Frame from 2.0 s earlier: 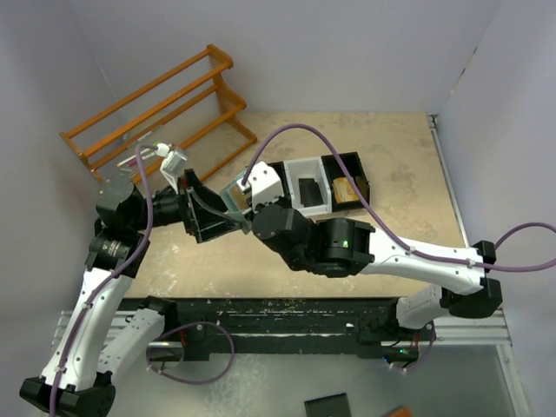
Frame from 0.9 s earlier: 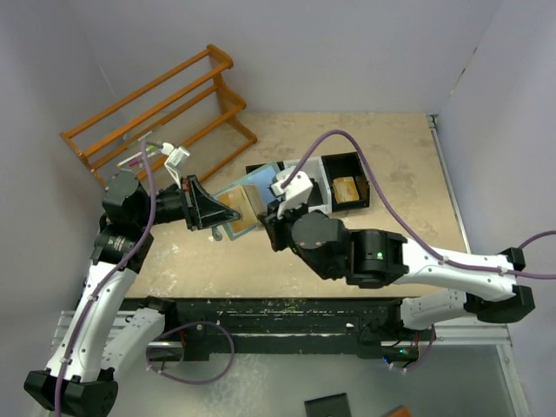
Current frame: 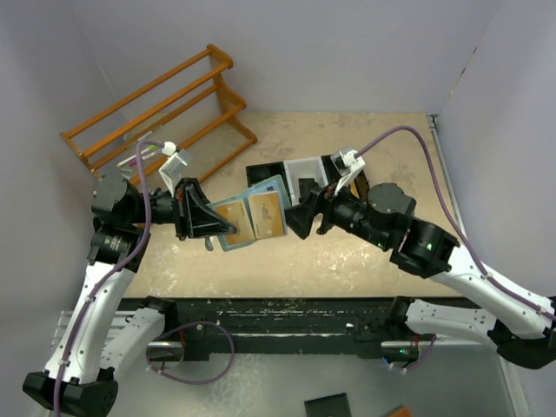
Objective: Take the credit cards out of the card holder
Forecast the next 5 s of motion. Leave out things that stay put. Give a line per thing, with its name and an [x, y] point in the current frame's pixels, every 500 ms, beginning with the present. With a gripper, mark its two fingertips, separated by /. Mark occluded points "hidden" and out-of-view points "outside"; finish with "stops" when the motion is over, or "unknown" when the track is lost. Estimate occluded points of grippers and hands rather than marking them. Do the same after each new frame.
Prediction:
robot's left gripper: [236, 226]/[236, 226] [236, 227]/[236, 227] [237, 221]/[237, 221] [235, 226]/[235, 226] [236, 225]/[235, 232] [236, 234]/[234, 239] [234, 238]/[234, 238] [236, 234]/[236, 234] stops
robot's right gripper: [277, 213]/[298, 199] [285, 220]/[299, 200] [311, 197]/[326, 179] [274, 225]/[282, 205] [266, 225]/[266, 225] [271, 227]/[270, 227] [274, 228]/[272, 220] [302, 197]/[304, 184] [277, 211]/[276, 200] [265, 219]/[263, 212] [258, 222]/[257, 217]

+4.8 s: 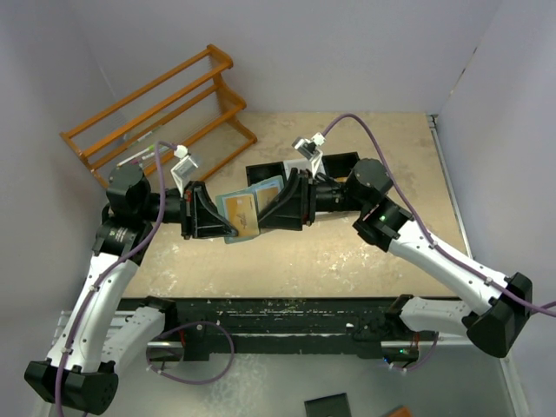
green card holder: [254, 209] [254, 209] [254, 209] [252, 211] [250, 211] [247, 210] [244, 208] [243, 208] [243, 211] [242, 208] [242, 203]
first gold credit card: [242, 215] [241, 215] [241, 216] [243, 217] [265, 207] [304, 188] [342, 171] [354, 175] [344, 181] [345, 188] [346, 189]
second gold credit card: [269, 208] [269, 208] [269, 208] [268, 209] [266, 209] [263, 207] [260, 205] [259, 205] [259, 207] [258, 205] [259, 199]
robot's right gripper: [259, 222]/[258, 216] [256, 223]/[255, 219] [251, 222]/[251, 221] [255, 224]/[255, 223] [259, 222]/[259, 222] [298, 199]/[298, 199] [346, 176]/[346, 176] [360, 174]/[360, 174] [342, 182]/[342, 182] [343, 184]/[351, 186] [325, 158]/[346, 162]

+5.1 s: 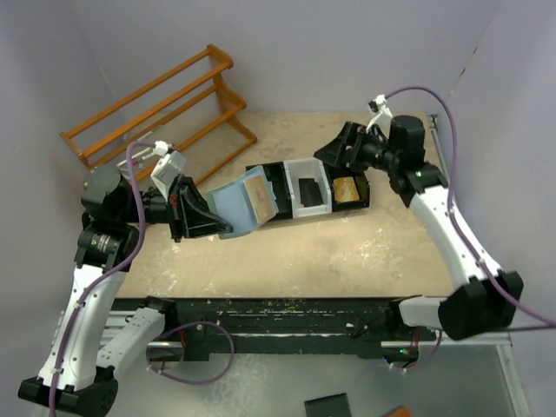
green card holder: [242, 202] [244, 199] [249, 197] [248, 203] [242, 221] [237, 240] [234, 252] [241, 229] [241, 216] [252, 231] [262, 247]
second gold credit card: [259, 198] [260, 195] [265, 195] [263, 200] [255, 217] [247, 234] [241, 244] [242, 217] [242, 202] [246, 220] [250, 240]
robot's left gripper: [233, 225]/[233, 225] [234, 221]/[234, 221] [234, 221]/[234, 221] [235, 211]/[235, 229] [228, 201]/[232, 234] [231, 208]/[235, 236] [234, 238]/[234, 239] [237, 213]/[237, 215] [235, 199]/[235, 200] [234, 201]/[236, 231] [235, 220]/[234, 246]
robot's right gripper: [314, 154]/[333, 157] [277, 188]/[271, 187] [275, 194]/[269, 192] [275, 186]/[275, 186] [278, 208]/[279, 208] [252, 236]/[252, 235] [240, 240]/[241, 239] [269, 221]/[271, 206] [256, 209]/[255, 200] [253, 204]/[253, 203] [257, 232]/[257, 231]

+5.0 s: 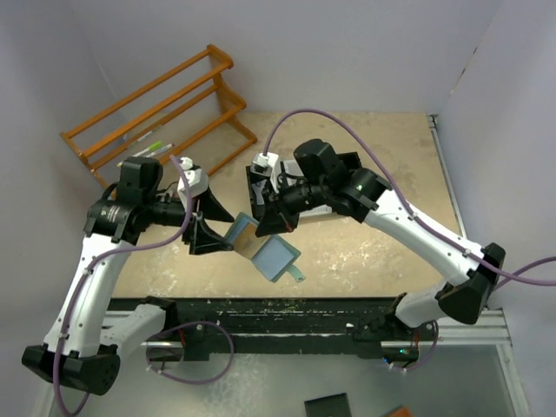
green card holder: [262, 248] [264, 248] [264, 247] [256, 240] [256, 231] [257, 205] [256, 200] [254, 198] [253, 190] [253, 191] [254, 197]
second gold credit card: [250, 241] [251, 242] [250, 240] [242, 234] [246, 227] [248, 203] [247, 200] [244, 198] [241, 192] [240, 194] [244, 199]
robot's left gripper: [235, 220]/[234, 246] [235, 212]/[237, 240] [243, 219]/[240, 243] [243, 232]/[242, 235] [245, 224]/[245, 226] [246, 201]/[247, 202] [247, 199]/[247, 200] [245, 198]/[244, 200] [242, 193]/[242, 195] [242, 196]/[242, 199] [243, 203]/[243, 204]
robot's right gripper: [256, 232]/[257, 231] [257, 233]/[258, 233] [256, 230]/[256, 229] [249, 223]/[249, 222] [277, 169]/[289, 155] [263, 201]/[267, 190] [256, 216]/[258, 209] [254, 210]/[254, 208] [251, 196]/[252, 195] [254, 194]/[254, 194] [259, 199]/[259, 199]

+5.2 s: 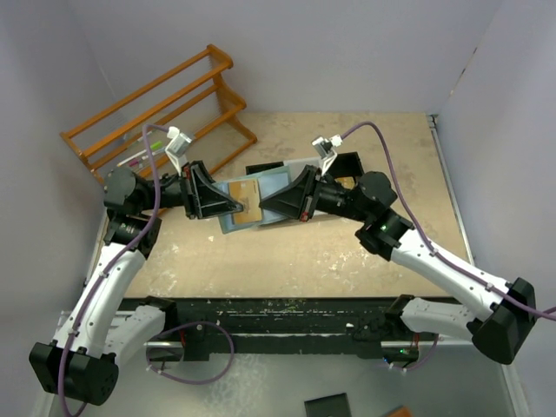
green card holder: [255, 199] [246, 211] [248, 212] [255, 209] [256, 208] [256, 206] stops
second gold credit card: [245, 202] [247, 211] [248, 213] [249, 211] [249, 209] [249, 207] stops
robot's left gripper: [244, 204]/[243, 206] [242, 214]/[242, 215] [242, 216]/[242, 216] [244, 213]/[244, 213] [244, 212]/[244, 212] [244, 210]/[244, 210] [244, 208]/[244, 208] [244, 207]/[244, 208] [246, 202]/[246, 203] stops
robot's right gripper: [261, 200]/[261, 200] [261, 195]/[262, 193] [271, 195]/[275, 190] [275, 200]/[277, 192] [299, 178]/[310, 168] [281, 199]/[286, 190] [284, 194]/[294, 185] [294, 199]/[299, 186] [265, 211]/[267, 204] [260, 208]/[260, 206] [258, 208]/[258, 208]

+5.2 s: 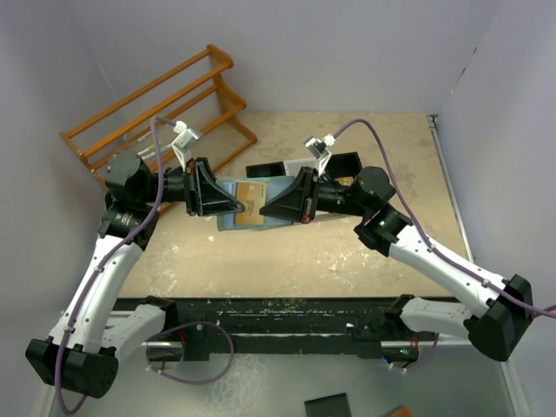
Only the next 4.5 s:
second gold credit card: [250, 203] [257, 205] [264, 207] [284, 205] [326, 187] [351, 182] [348, 180] [346, 179] [345, 183] [345, 184]
robot's right gripper: [260, 210]/[260, 210] [266, 214]/[266, 214] [263, 212]/[263, 210] [268, 207]/[268, 207] [324, 176]/[324, 176] [354, 176]/[354, 176] [351, 174]/[351, 174] [349, 173]/[349, 174] [349, 169]/[352, 177] [352, 165]/[357, 176]

